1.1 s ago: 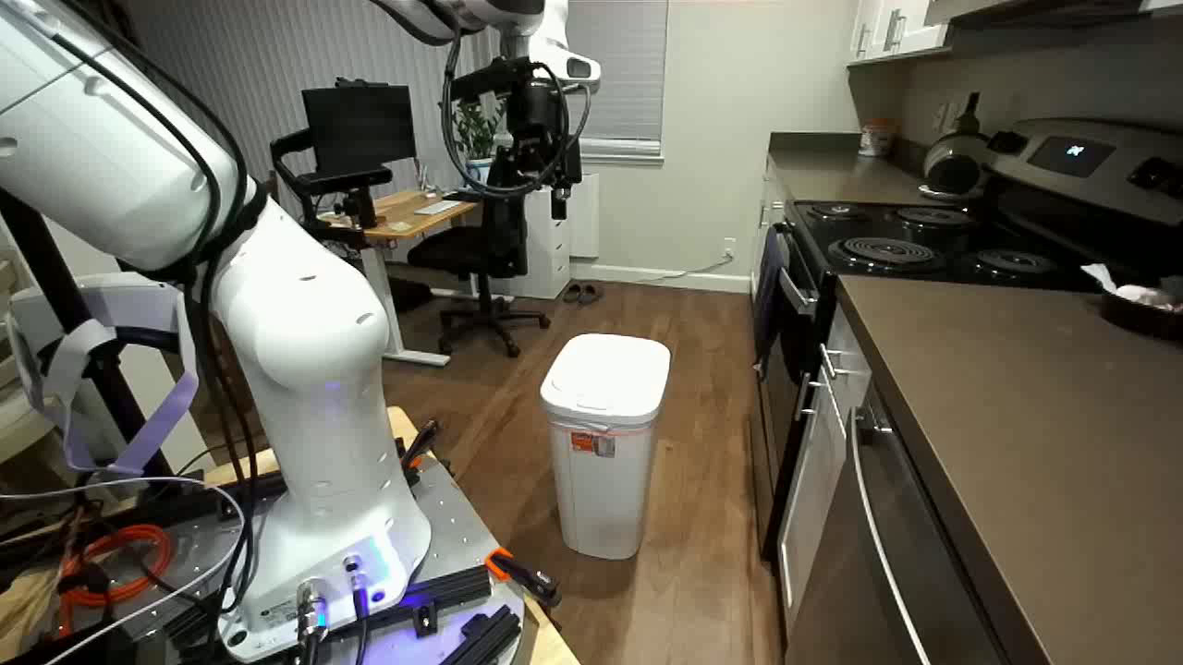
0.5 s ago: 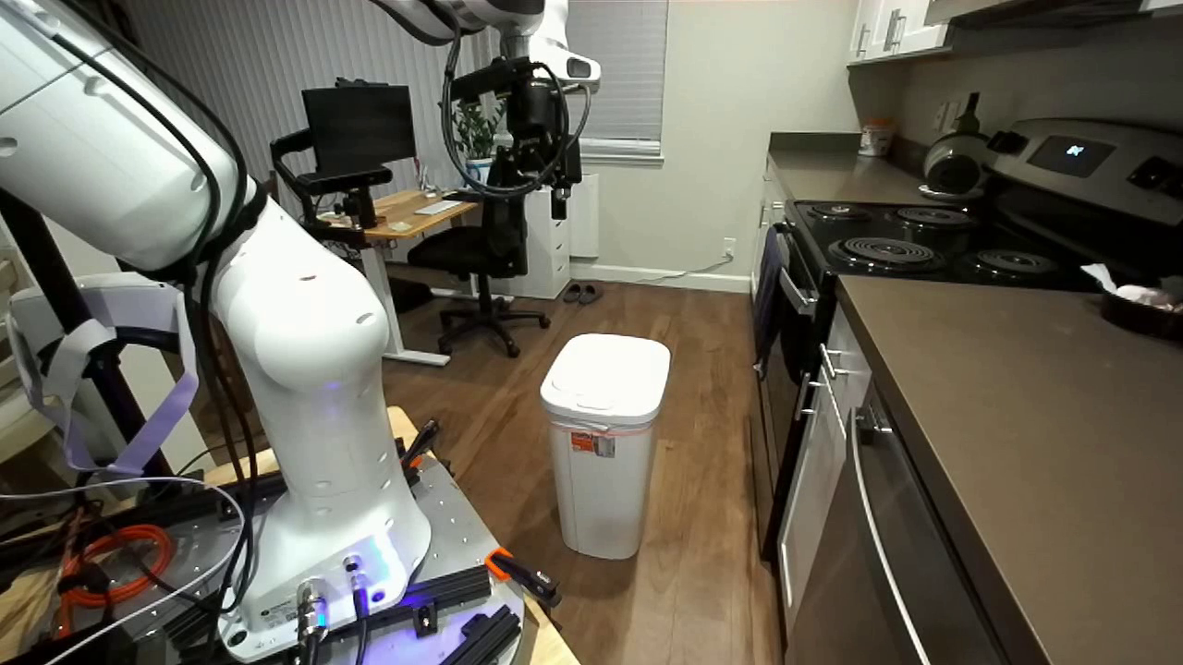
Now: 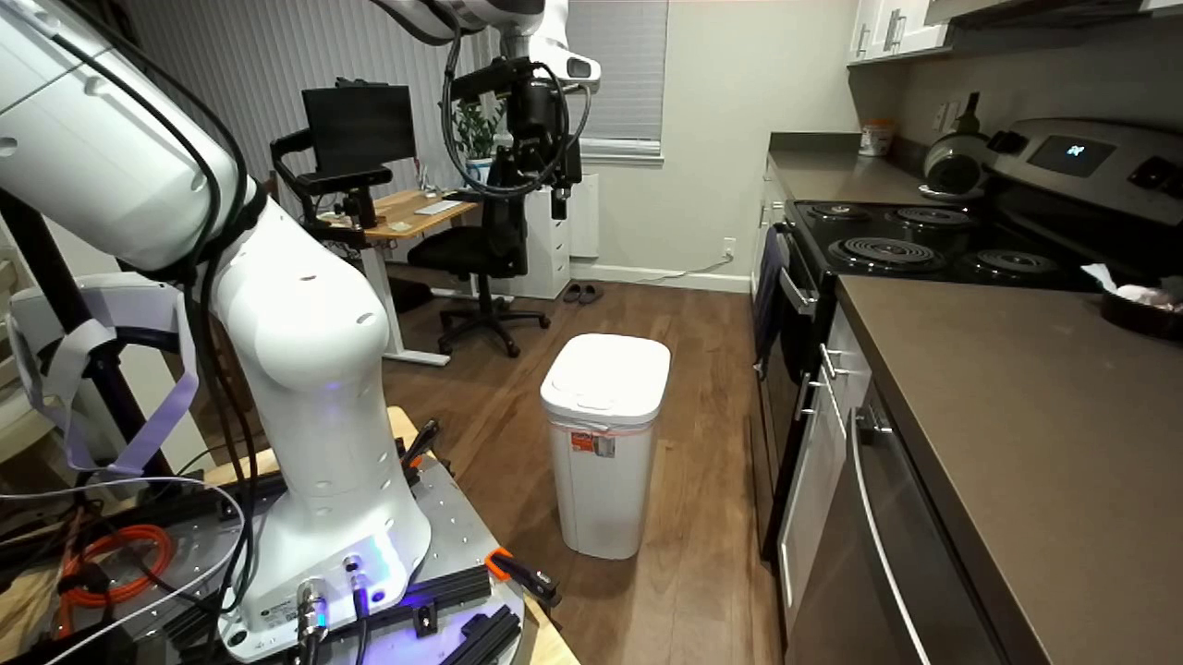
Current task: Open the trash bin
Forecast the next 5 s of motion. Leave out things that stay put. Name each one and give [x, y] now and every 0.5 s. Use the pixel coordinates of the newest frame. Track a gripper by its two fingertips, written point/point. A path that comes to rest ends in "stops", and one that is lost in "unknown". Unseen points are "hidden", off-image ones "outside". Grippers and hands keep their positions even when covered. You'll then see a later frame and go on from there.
gripper: [558, 219]/[519, 222] [571, 239]/[530, 242] [588, 260]/[545, 270] [594, 258]/[551, 268] [611, 277]/[570, 285] [625, 314]/[585, 317] [626, 327]/[589, 323] [620, 336]/[584, 332] [604, 362]/[569, 357] [599, 380]/[573, 376] [595, 390]/[582, 387]

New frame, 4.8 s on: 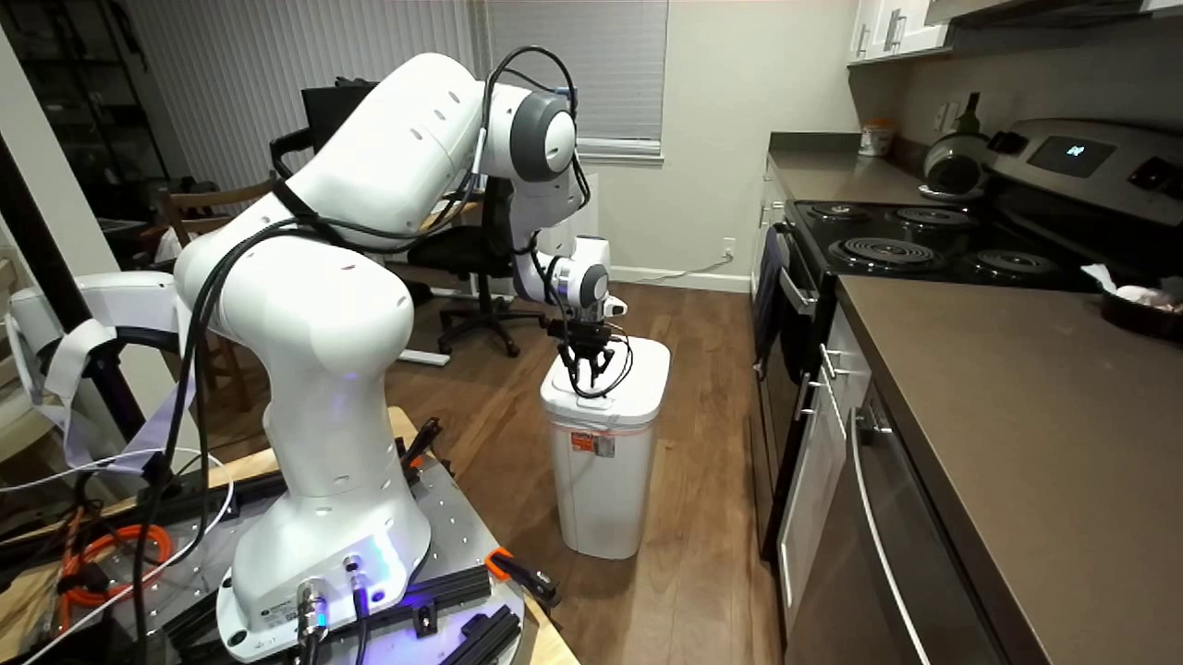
white trash bin lid: [606, 373] [606, 373] [606, 373] [606, 373] [606, 373] [606, 373] [606, 373] [606, 373] [606, 373] [608, 359] [612, 336]
gripper: [593, 386]/[577, 383] [602, 395]/[587, 393] [598, 401]/[597, 400] [598, 387]/[597, 387] [579, 396]/[579, 396] [591, 412]/[591, 412] stops

